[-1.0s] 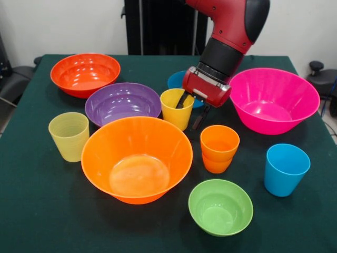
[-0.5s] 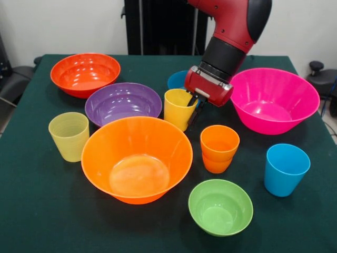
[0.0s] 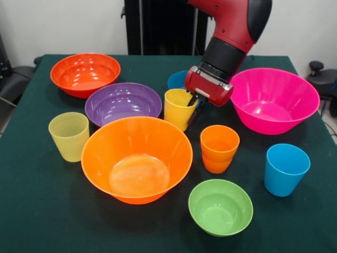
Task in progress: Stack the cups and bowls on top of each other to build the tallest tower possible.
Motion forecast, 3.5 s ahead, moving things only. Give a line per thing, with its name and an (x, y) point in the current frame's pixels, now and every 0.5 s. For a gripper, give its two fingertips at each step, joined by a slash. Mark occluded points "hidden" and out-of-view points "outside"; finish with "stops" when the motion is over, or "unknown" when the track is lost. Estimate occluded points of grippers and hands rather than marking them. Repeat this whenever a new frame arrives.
bright yellow cup: (180, 110) (183, 109) (203, 86) (216, 73) (228, 67) (253, 64) (288, 70) (326, 102)
gripper: (188, 124)/(188, 124) (192, 122)/(192, 122) (215, 95)/(215, 95) (226, 83)/(226, 83) (238, 80)/(238, 80) (268, 73)/(268, 73) (307, 87)/(307, 87) outside

